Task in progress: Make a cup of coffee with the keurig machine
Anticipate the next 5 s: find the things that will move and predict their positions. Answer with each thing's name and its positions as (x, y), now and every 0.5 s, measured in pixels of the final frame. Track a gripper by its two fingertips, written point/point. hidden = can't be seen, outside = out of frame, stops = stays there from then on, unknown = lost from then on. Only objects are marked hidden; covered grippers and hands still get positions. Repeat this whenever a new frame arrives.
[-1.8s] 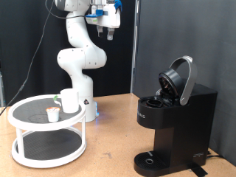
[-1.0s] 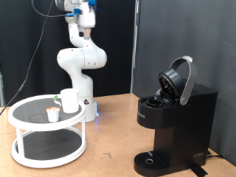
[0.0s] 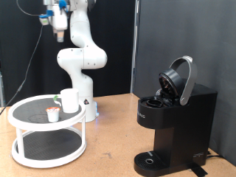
gripper: (56, 38)/(58, 41) (46, 40)/(47, 43) (47, 48)/(48, 50) (50, 63)/(51, 67) (52, 76)/(53, 81) (51, 86)/(52, 91) (51, 95)/(52, 101) (50, 102)/(51, 109) (50, 107)/(52, 113) (52, 108)/(54, 115) (54, 110)/(55, 113)

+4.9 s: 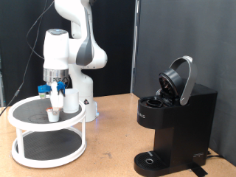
white coffee pod with orange rim: (53, 114) (58, 106) (63, 99) (71, 90) (91, 82) (110, 75) (123, 71) (137, 68) (143, 75) (144, 88) (150, 95)
gripper: (54, 109)/(55, 114) (56, 106)/(57, 109) (56, 92)/(57, 95) (73, 86)/(74, 88) (88, 81)/(90, 82) (110, 70)/(112, 70) (119, 68)/(122, 69) (134, 65)/(138, 65) (139, 65)/(143, 66) (142, 83)/(146, 85) (147, 90)/(152, 92)

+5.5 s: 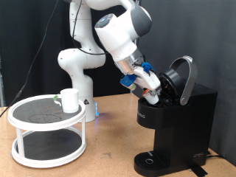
white coffee pod with orange rim: (151, 96) (154, 100) (154, 100) (154, 101) (154, 103) stops
gripper: (148, 92)/(153, 94) (148, 94)/(154, 97) (147, 94)/(156, 99) (146, 87)/(156, 91) (149, 89)/(159, 94) (148, 86)/(158, 91) (141, 82)/(149, 86) (139, 68)/(146, 69) (141, 50)/(147, 48) (143, 43)/(149, 41) (161, 37)/(170, 37)

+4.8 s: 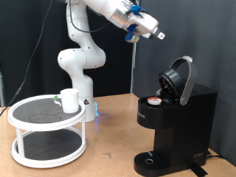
black Keurig lid with silver handle: (177, 80) (177, 80) (177, 80) (177, 80) (177, 80) (177, 80) (177, 80) (177, 80) (175, 81) (172, 81) (168, 84)
gripper: (154, 39)/(161, 38) (171, 37)/(182, 38) (178, 38)/(189, 39) (192, 41)/(205, 42) (196, 48)/(210, 50) (198, 51)/(207, 53) (200, 55)/(200, 55) (196, 59)/(196, 59) (188, 59)/(188, 59) (180, 57)/(180, 57) (171, 59)/(171, 59)

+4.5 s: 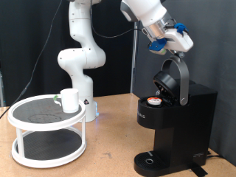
black Keurig lid with silver handle: (172, 81) (168, 84) (165, 87) (162, 92) (162, 97) stops
gripper: (180, 57)/(180, 57) (171, 59)/(171, 59) (158, 65)/(158, 65) (147, 75)/(147, 75) (140, 93)/(140, 93) (140, 95)/(140, 95) (143, 93)/(143, 93) (155, 83)/(155, 83) (157, 75)/(157, 75) (142, 70)/(142, 70) (132, 69)/(132, 69)

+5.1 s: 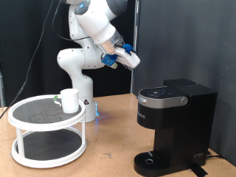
gripper: (131, 68)/(131, 68) (116, 64)/(116, 64) (110, 63)/(110, 63) (98, 60)/(98, 60) (91, 61)/(91, 61) (73, 59)/(73, 59) (61, 60)/(61, 60) (60, 61)/(60, 61) (56, 64)/(56, 64) (57, 69)/(57, 69) (57, 82)/(57, 85)

